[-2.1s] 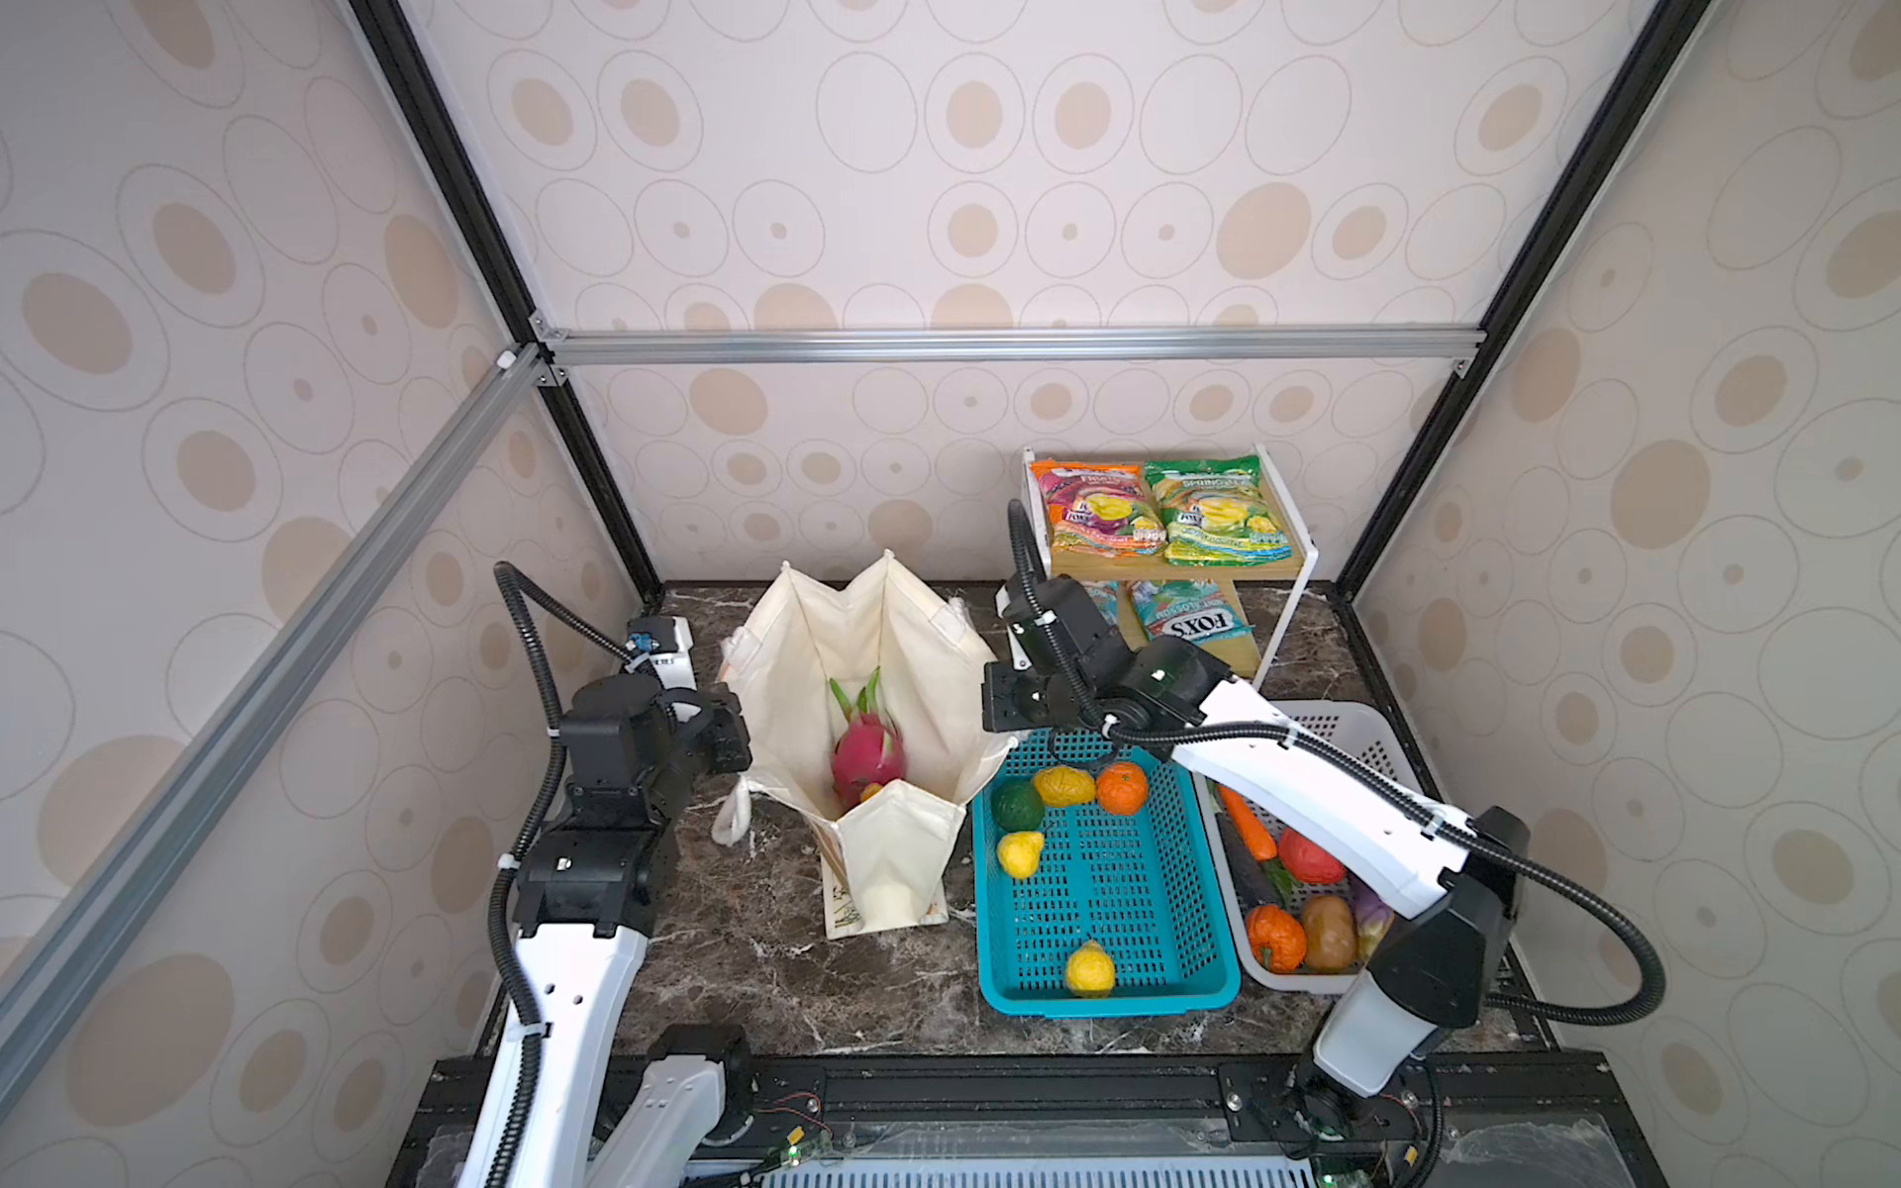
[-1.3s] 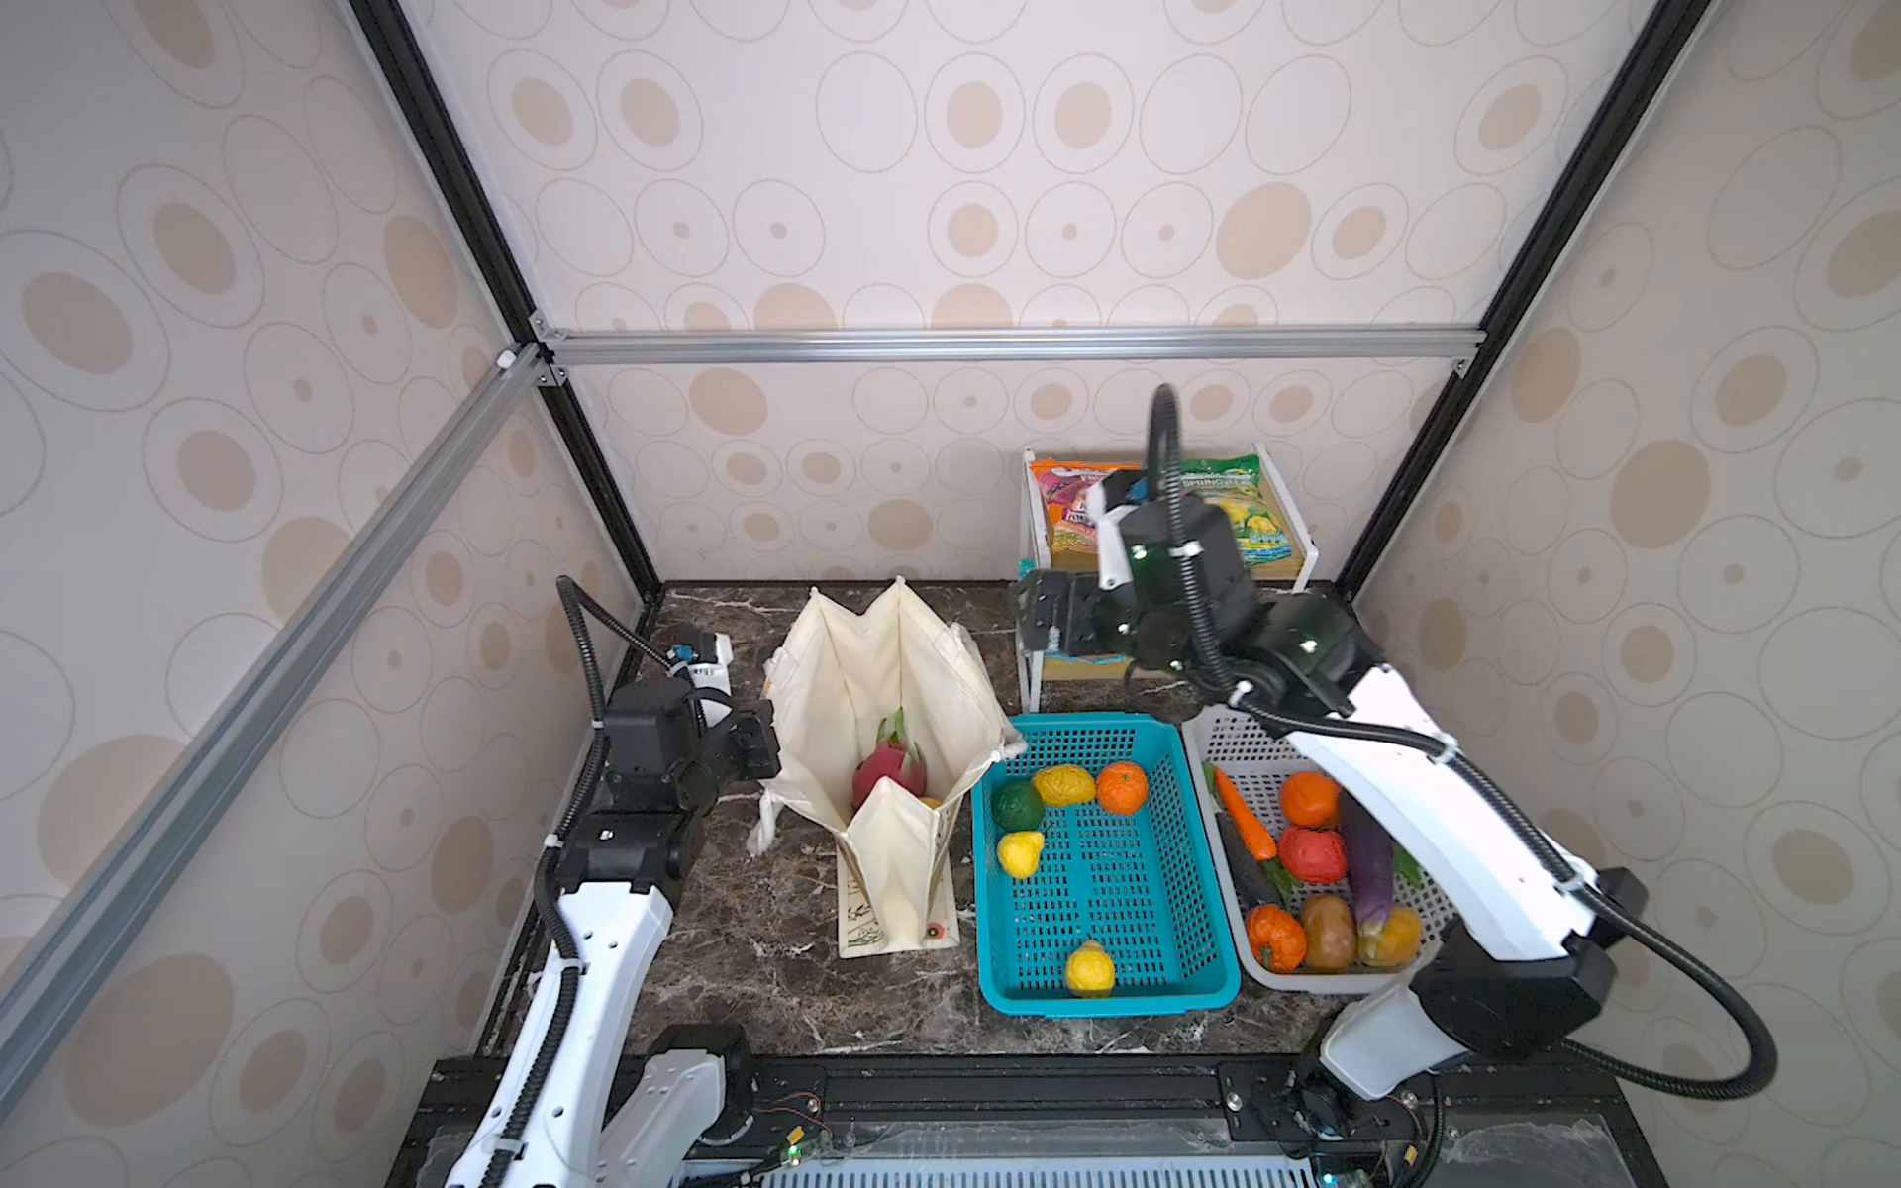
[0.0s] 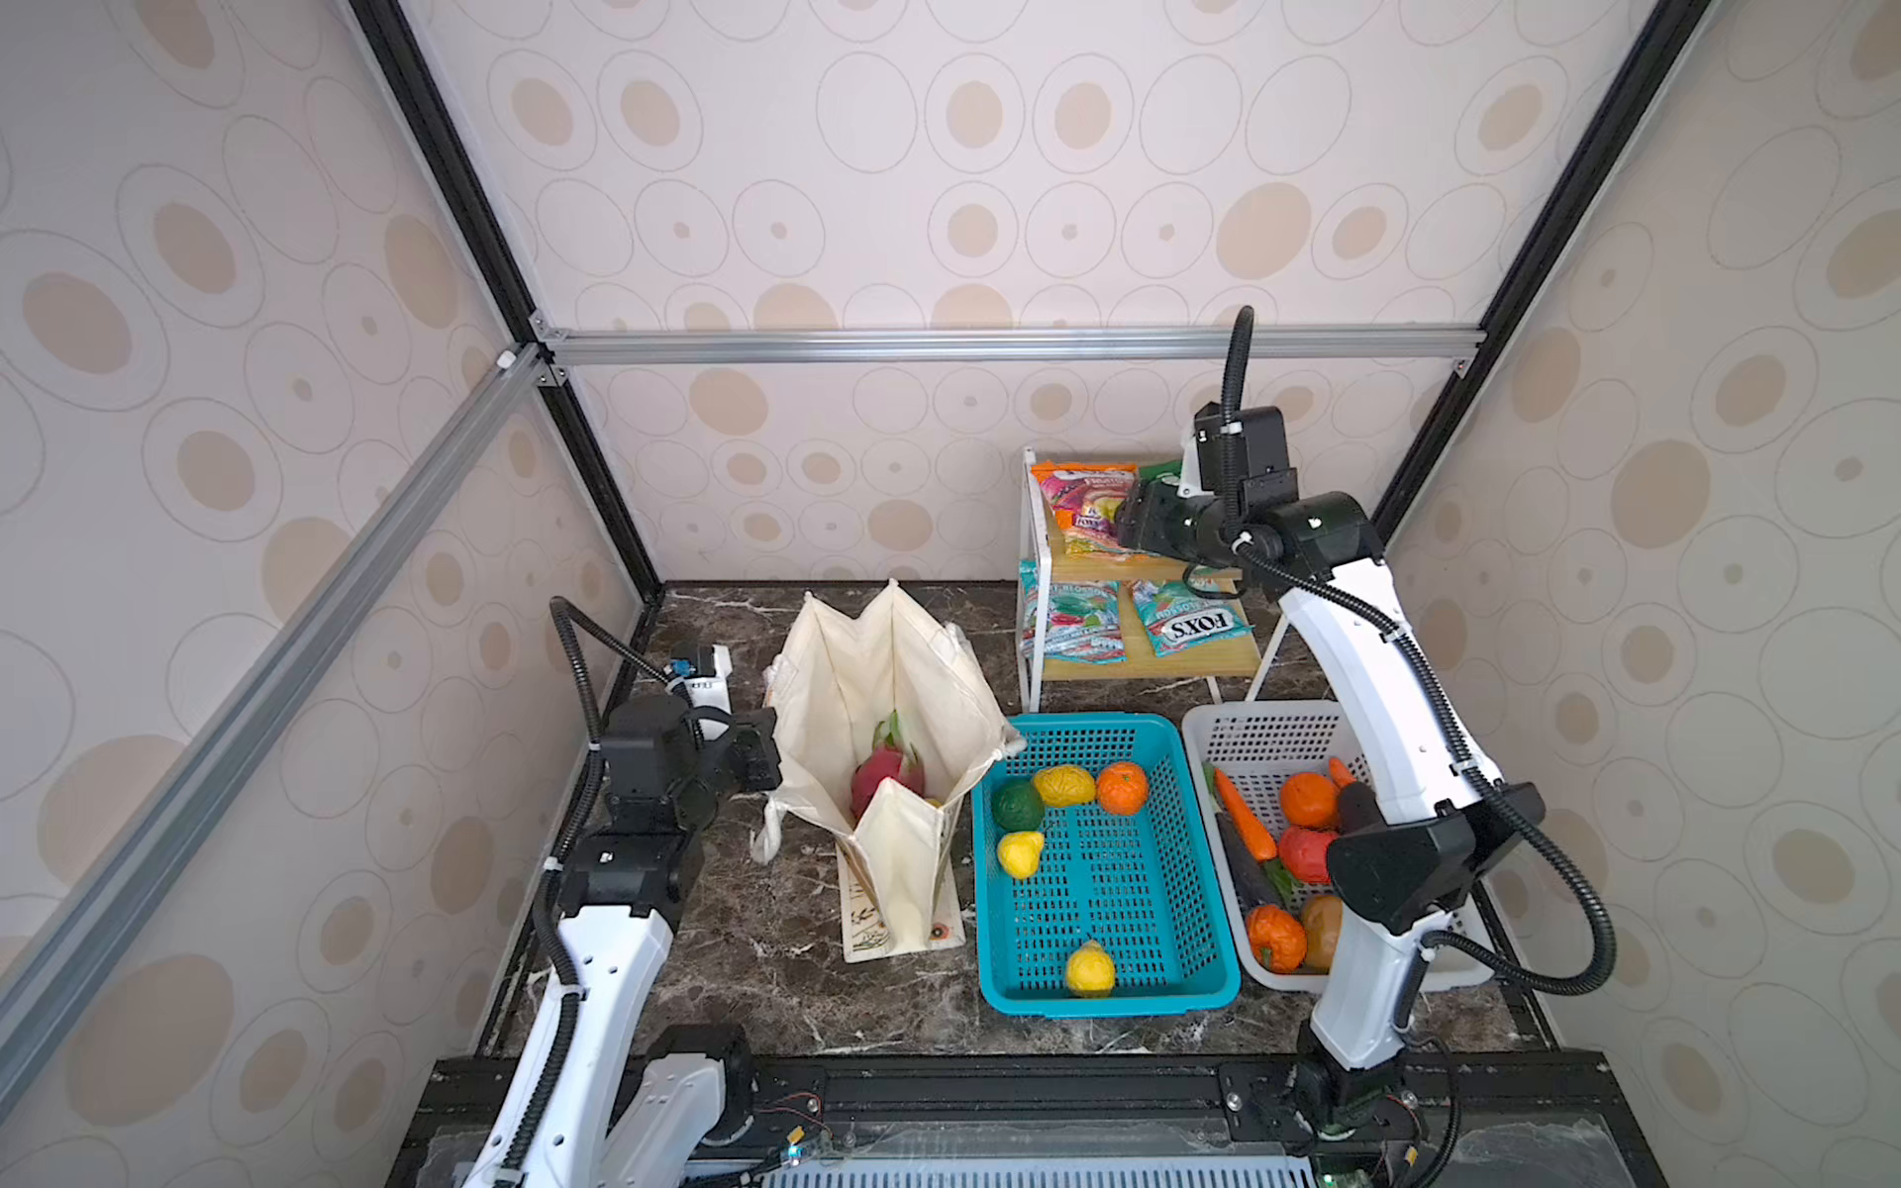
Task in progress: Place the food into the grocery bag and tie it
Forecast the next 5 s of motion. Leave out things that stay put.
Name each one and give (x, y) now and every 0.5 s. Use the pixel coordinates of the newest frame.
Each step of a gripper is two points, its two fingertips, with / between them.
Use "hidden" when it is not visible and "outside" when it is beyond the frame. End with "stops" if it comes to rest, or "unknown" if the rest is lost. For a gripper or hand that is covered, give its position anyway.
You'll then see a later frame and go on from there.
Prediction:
orange snack packet: (1099, 508) (1099, 508) (1099, 508) (1099, 508) (1099, 508) (1099, 508) (1080, 517) (1054, 546) (975, 626) (879, 692) (862, 716)
robot's right gripper: (1117, 514)/(1170, 527) (1107, 524)/(1156, 539) (1120, 527)/(1169, 545) (1110, 522)/(1152, 542) (1126, 535)/(1136, 541) (1127, 530)/(1127, 530) (1126, 495)/(1126, 495) (1087, 512)/(1087, 512) (998, 579)/(998, 579) (860, 646)/(860, 646) (852, 698)/(852, 698)

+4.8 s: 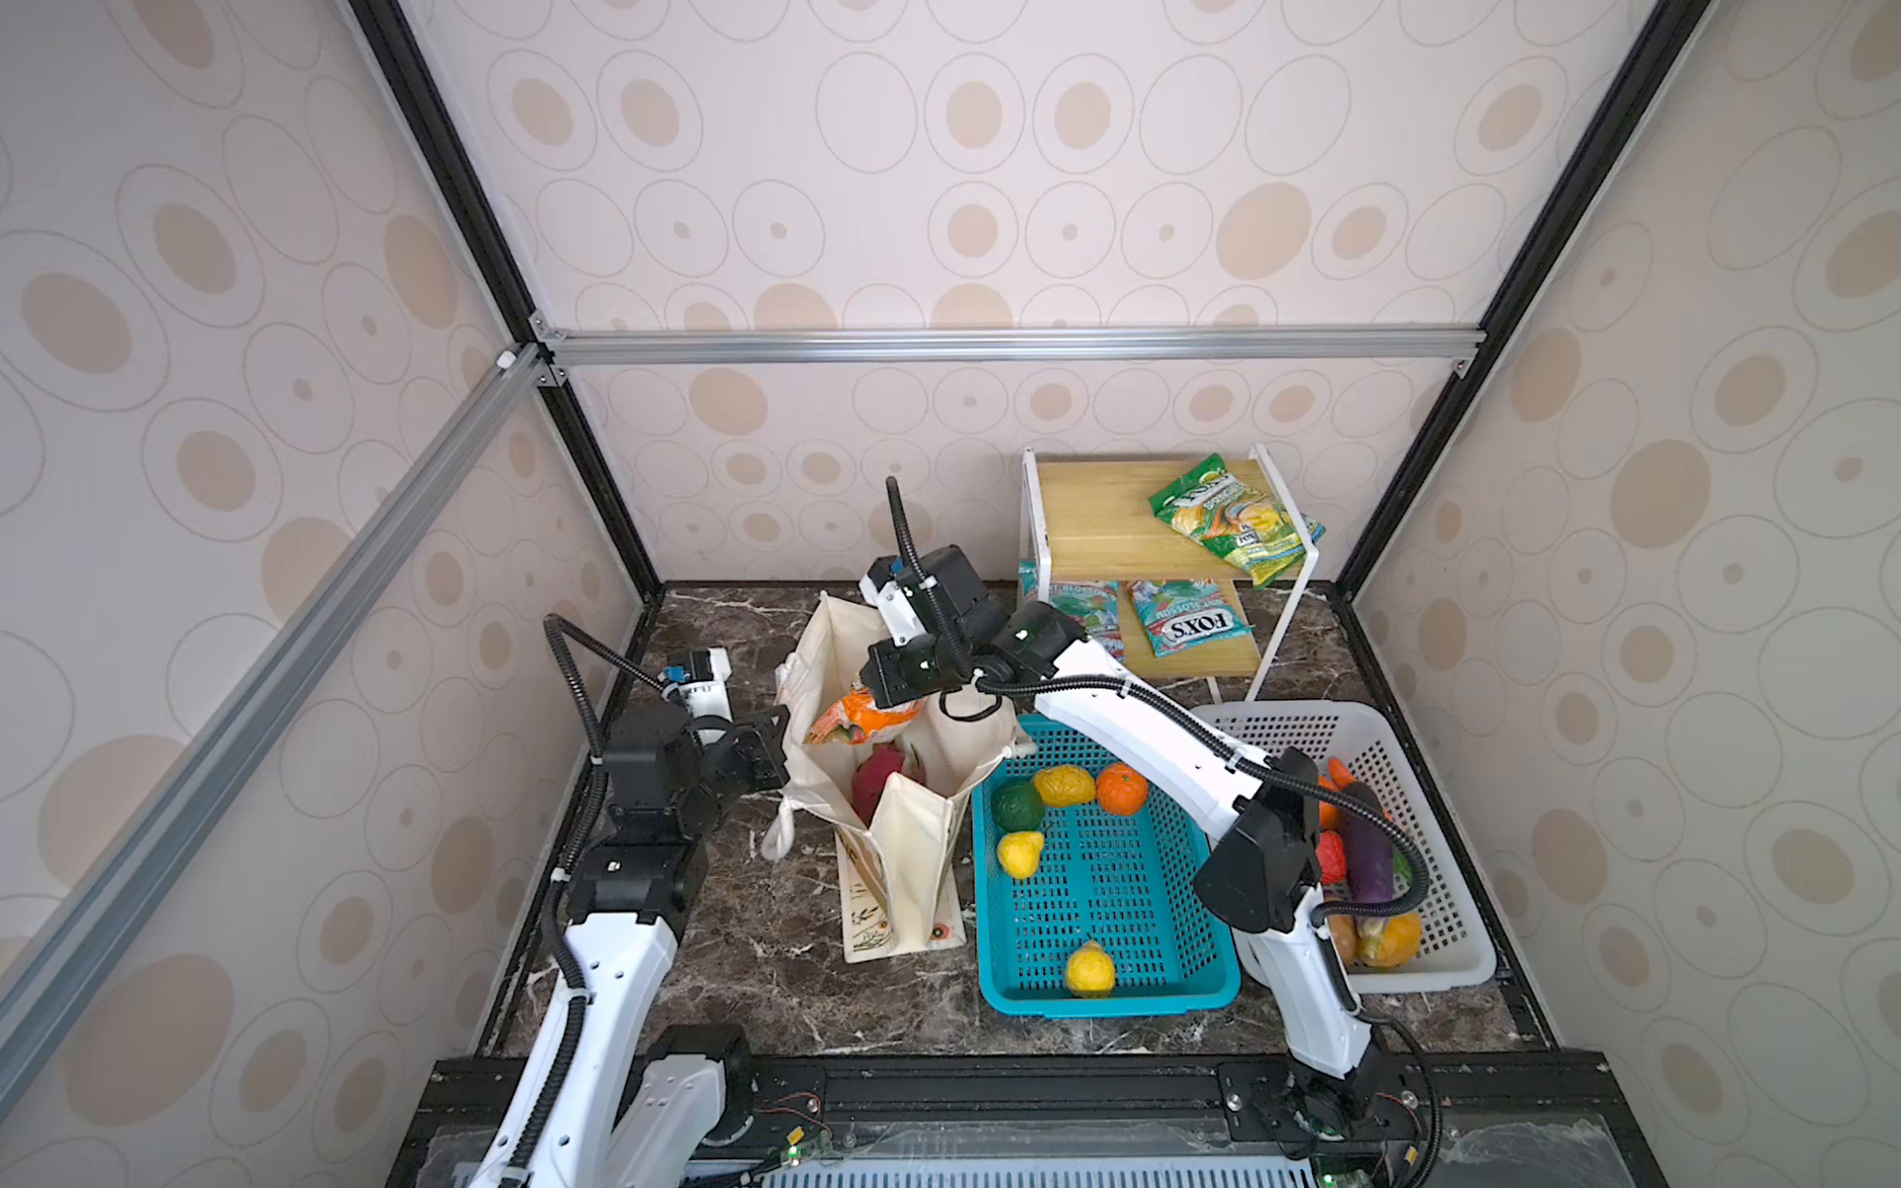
robot's right gripper: (863, 675)/(863, 675) (849, 688)/(849, 688) (890, 727)/(939, 690) (952, 662)/(1034, 617) (1151, 547)/(1245, 532) (1141, 561)/(1224, 551) (1151, 532)/(1235, 525) (1141, 546)/(1216, 542) (1106, 530)/(1174, 532) (1233, 527)/(1294, 542) (1233, 549)/(1270, 568)

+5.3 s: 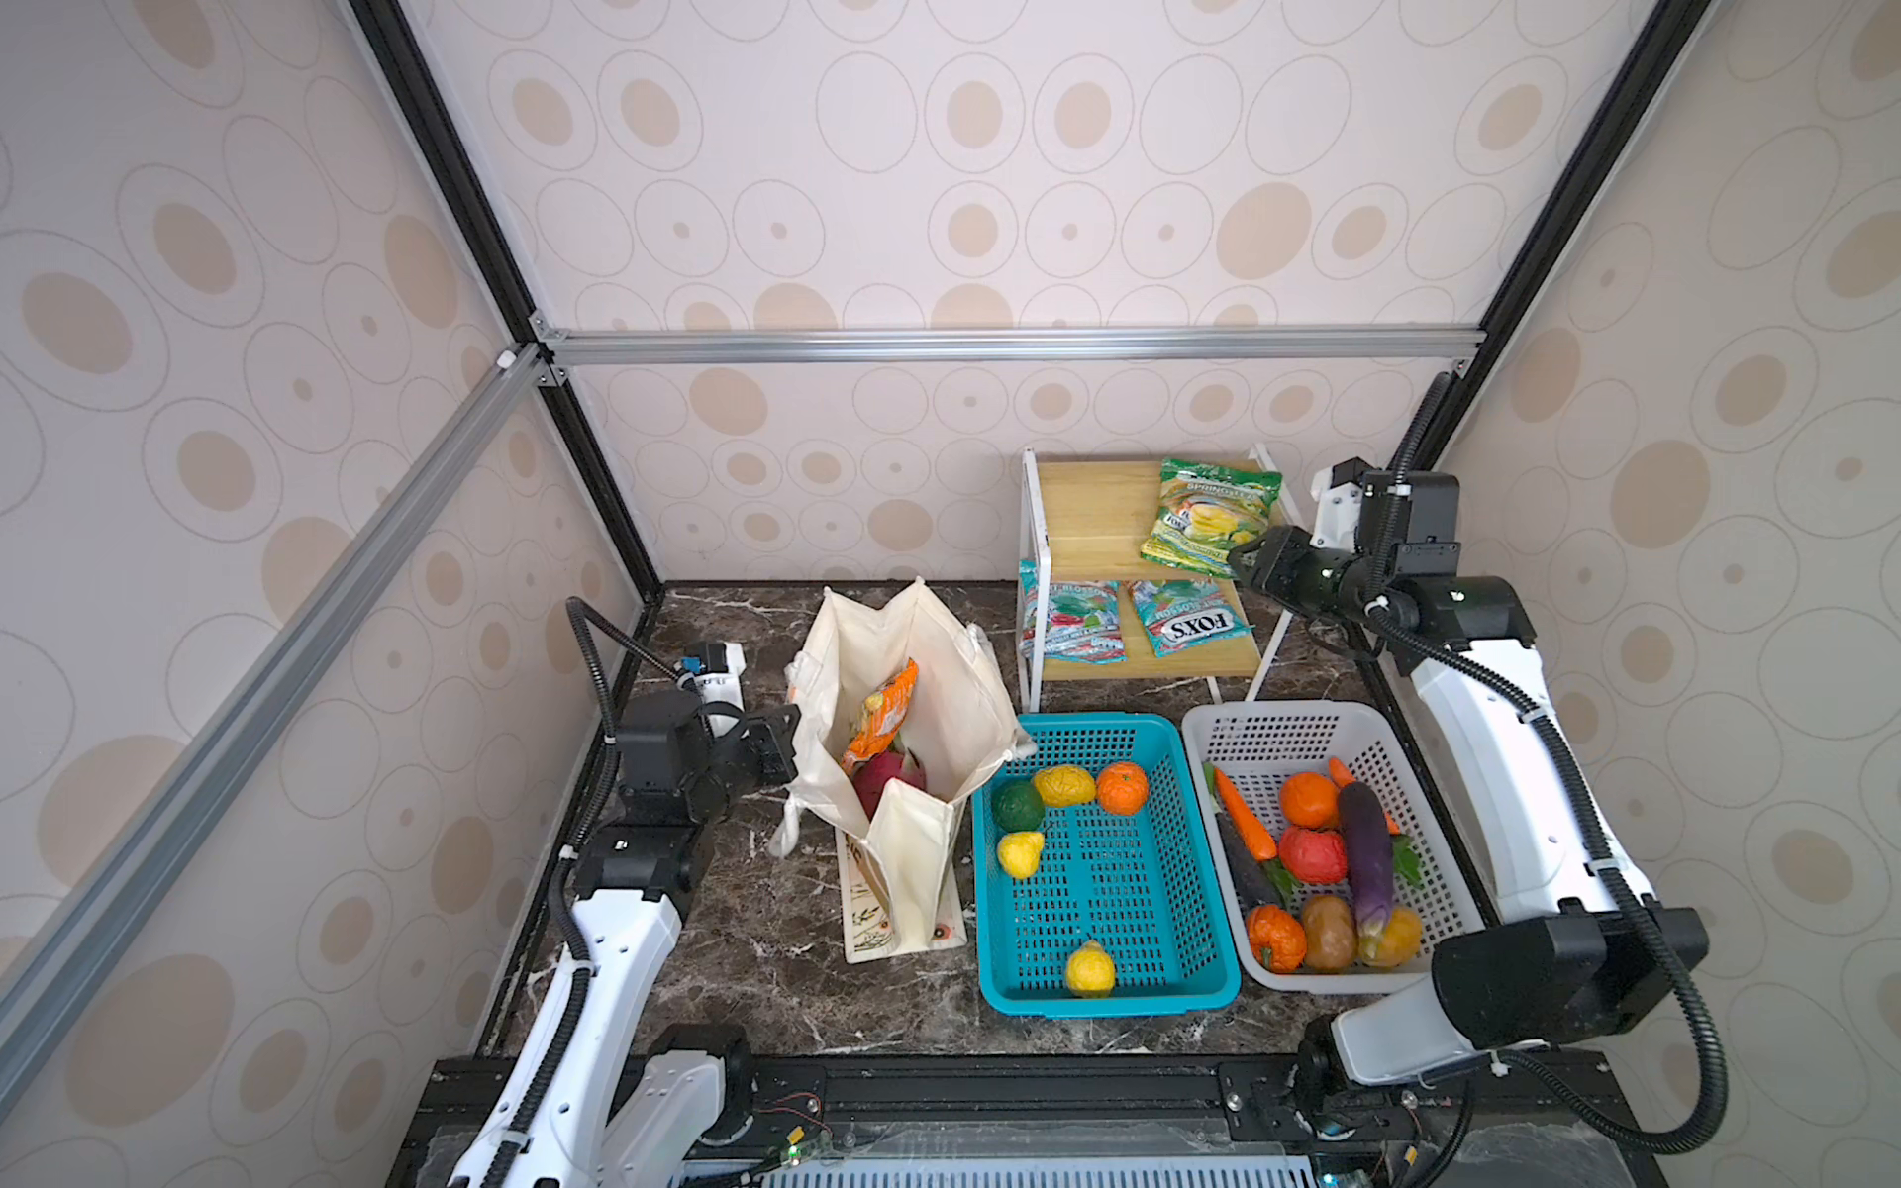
green snack packet: (1209, 517) (1207, 514) (1180, 528) (1140, 589) (1021, 669) (882, 751) (909, 769) stops
robot's left gripper: (800, 711)/(800, 711) (800, 712)/(800, 712) (801, 714)/(801, 714) (801, 713)/(801, 713) (805, 715)/(805, 715) (803, 716)/(803, 716) (800, 714)/(800, 714) (800, 712)/(800, 712) (801, 690)/(801, 690) (775, 642)/(775, 642) (794, 676)/(794, 675)
robot's right gripper: (1231, 554)/(1253, 567) (1239, 544)/(1239, 544) (1209, 535)/(1209, 535) (1162, 547)/(1162, 547) (972, 635)/(972, 635) (889, 727)/(889, 727) (931, 762)/(963, 747) (999, 694)/(1048, 680) (965, 725)/(965, 725) (975, 688)/(975, 688) (952, 705)/(998, 698)

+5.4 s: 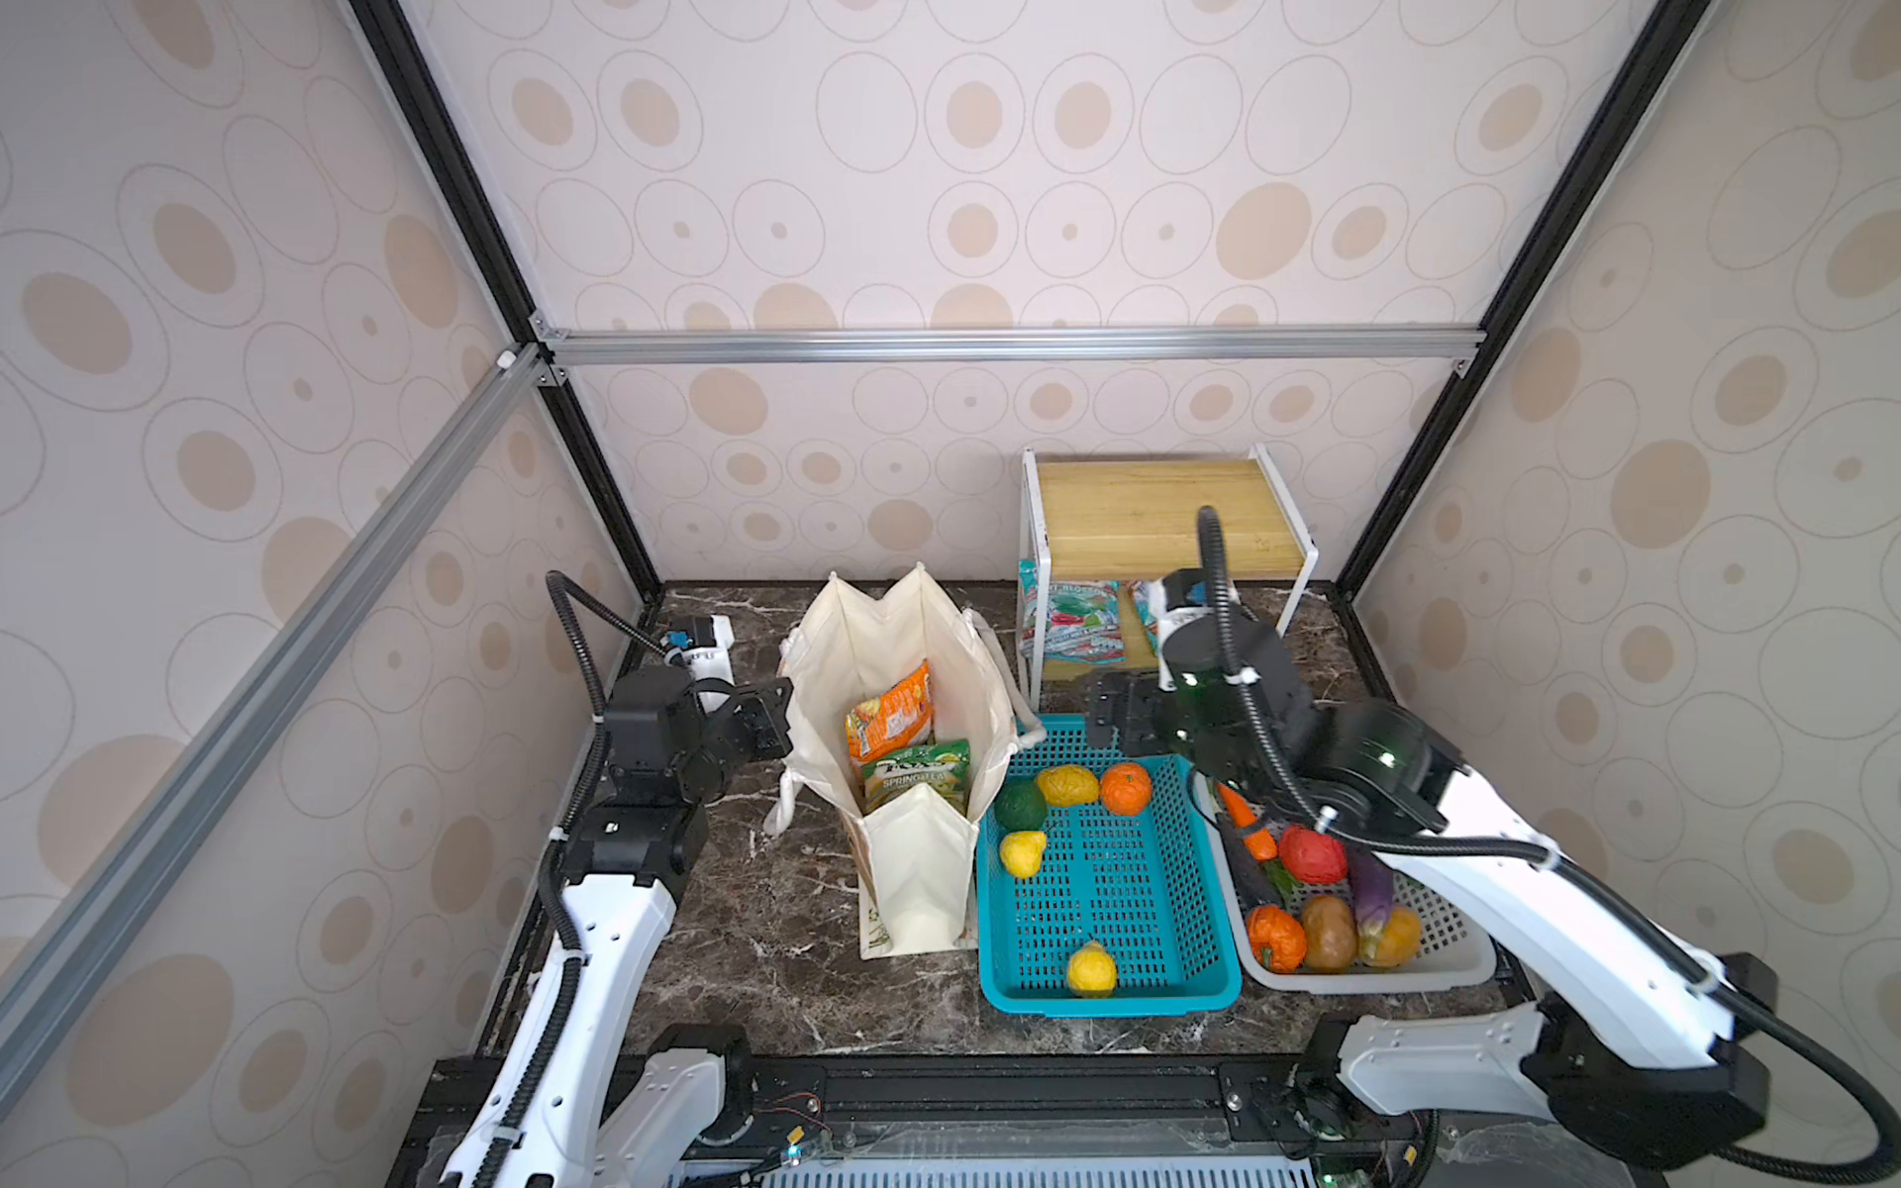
long purple eggplant: (1366, 855) (1366, 855) (1366, 855) (1366, 855) (1366, 855) (1364, 850) (1351, 823) (1311, 782) (1230, 737) (1081, 682) (907, 663)
robot's right gripper: (1080, 682)/(1163, 676) (1273, 777)/(1369, 798) (1318, 824)/(1399, 865) (1330, 843)/(1394, 883) (1338, 846)/(1391, 883) (1342, 852)/(1374, 875) (1334, 840)/(1360, 859) (1297, 786)/(1317, 802) (1244, 742)/(1258, 752) (1080, 693)/(1092, 695) (906, 686)/(923, 684)

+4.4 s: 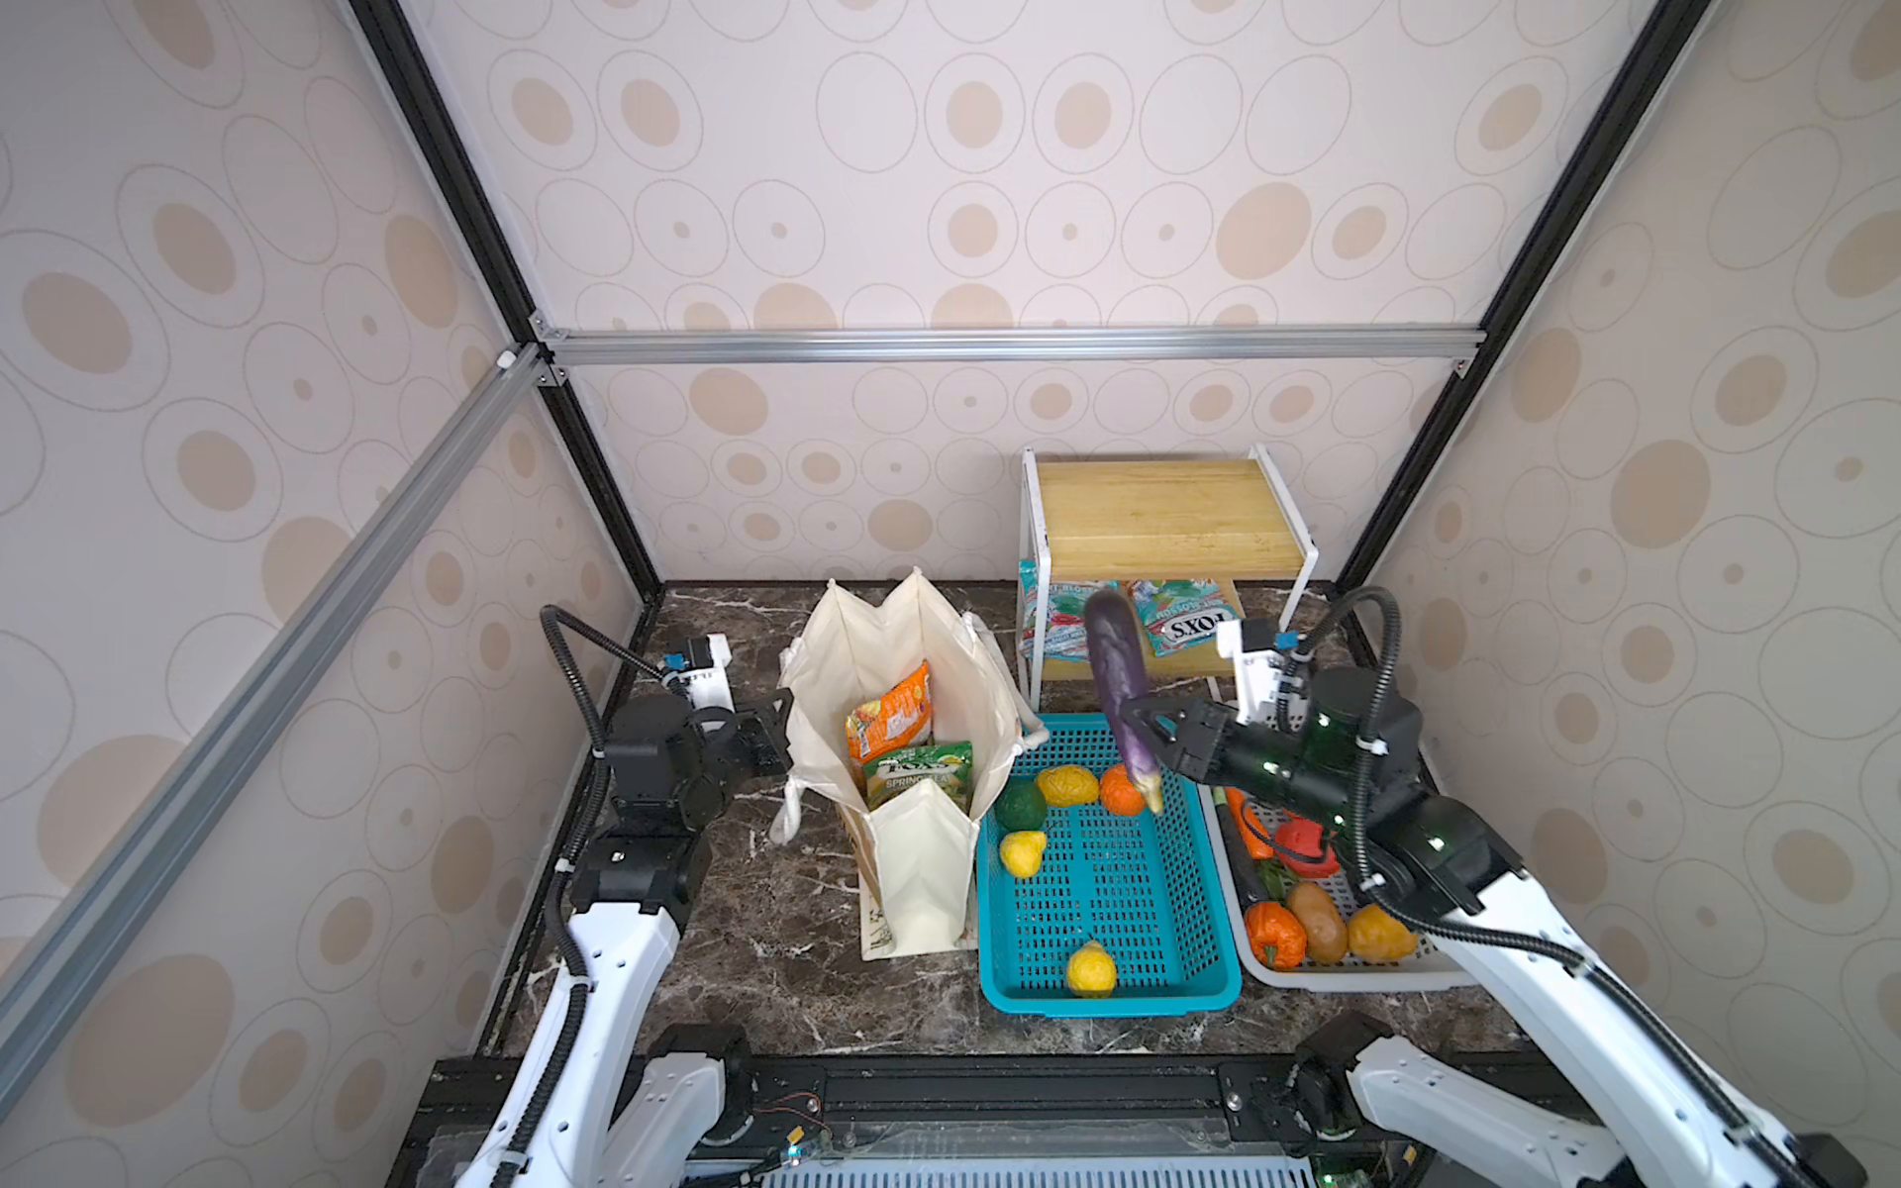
long purple eggplant: (1123, 689) (912, 653) (888, 701) (891, 716) (894, 731) stops
robot's right gripper: (1127, 706)/(1140, 709) (919, 674)/(935, 673) (891, 721)/(911, 716) (888, 753)/(924, 743) (885, 714)/(964, 693) (1054, 703)/(1136, 688) (1240, 769)/(1296, 797) (1230, 807)/(1261, 831) (1217, 793)/(1247, 817) (1220, 809)/(1240, 823) (1213, 808)/(1234, 825)

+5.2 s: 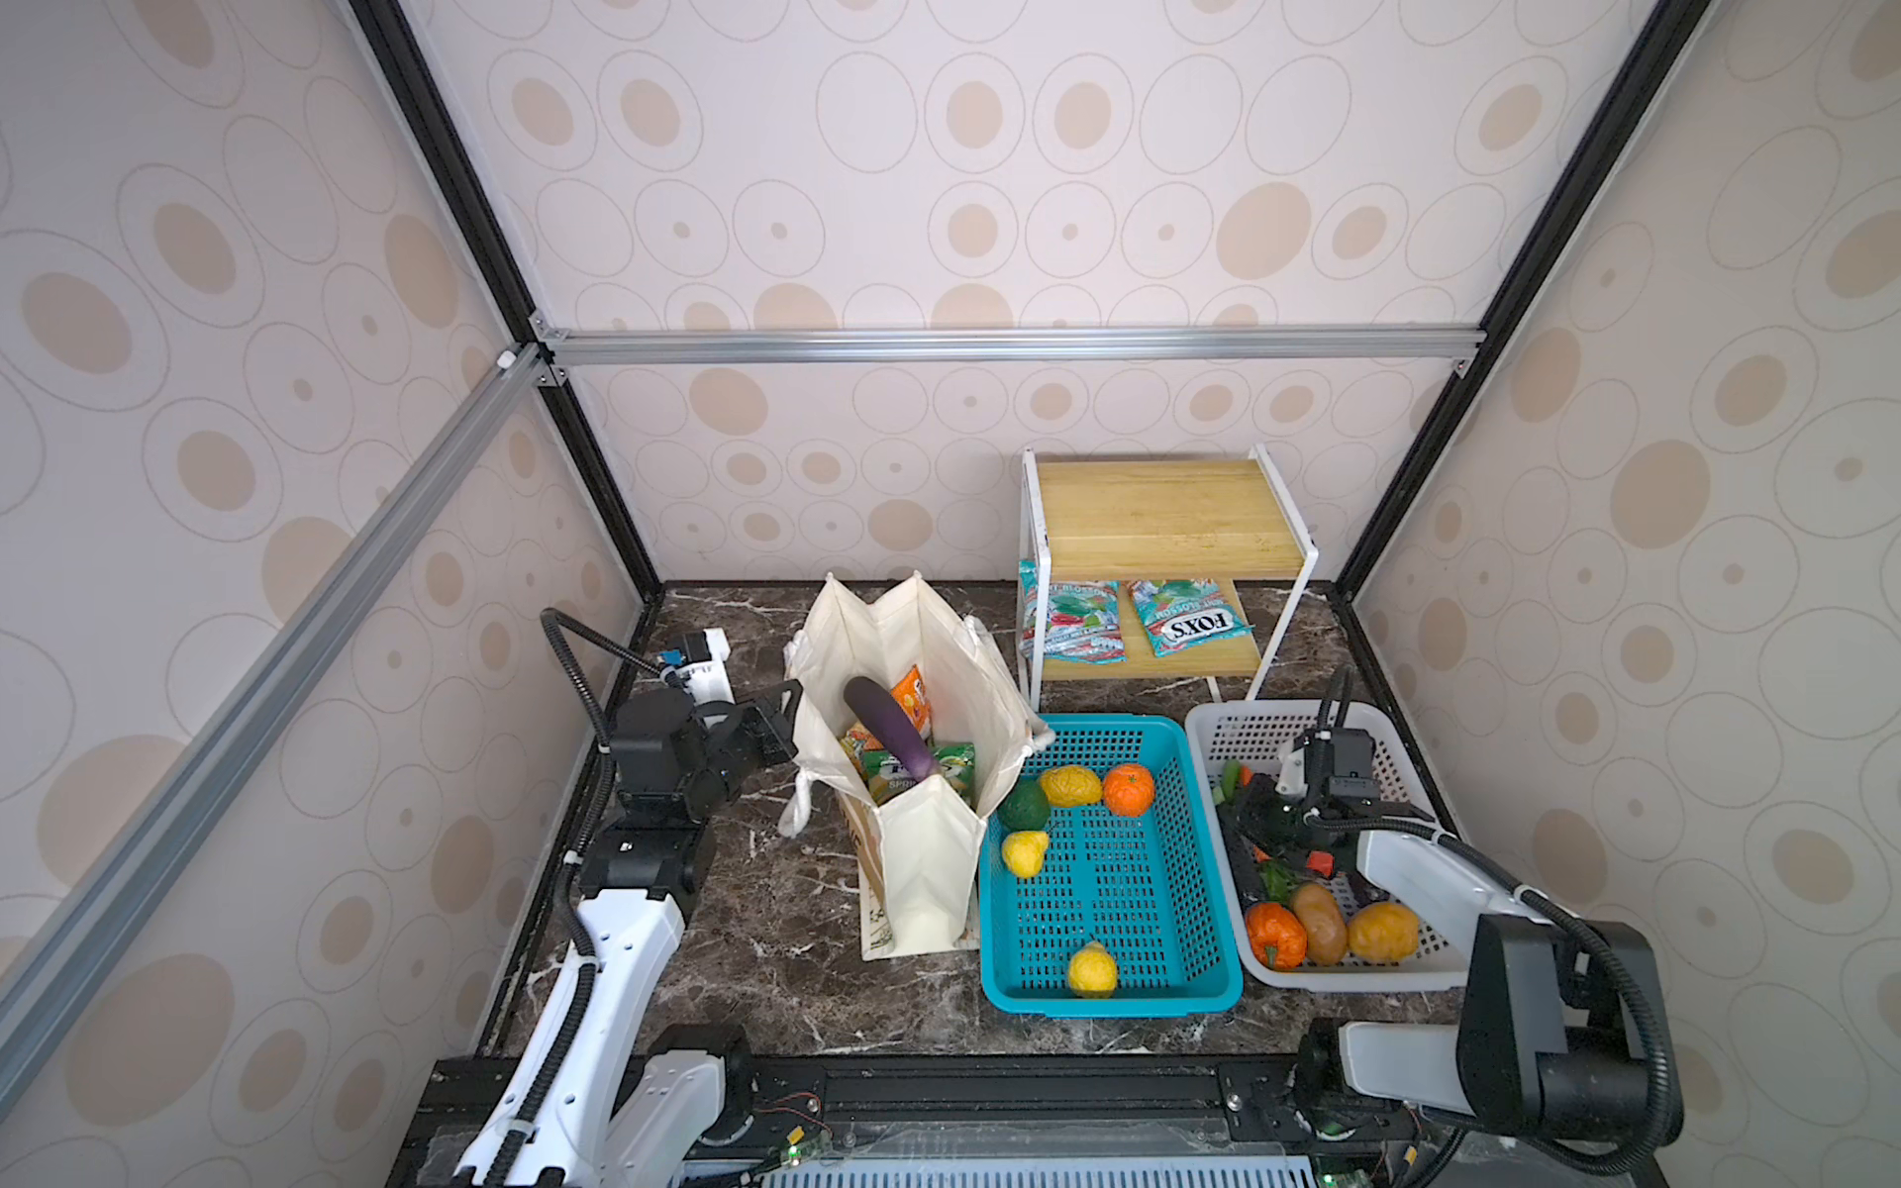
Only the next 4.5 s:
dark eggplant with green stem: (1245, 861) (1245, 861) (1245, 861) (1245, 861) (1246, 855) (1249, 840) (1265, 805) (1249, 727) (1086, 656) (917, 697)
robot's right gripper: (1221, 809)/(1235, 820) (1244, 814)/(1291, 841) (1236, 835)/(1255, 844) (1221, 834)/(1245, 847) (1221, 827)/(1238, 840) (1232, 818)/(1245, 827) (1264, 790)/(1277, 798) (1277, 703)/(1289, 708) (1086, 630)/(1097, 630) (889, 675)/(899, 672)

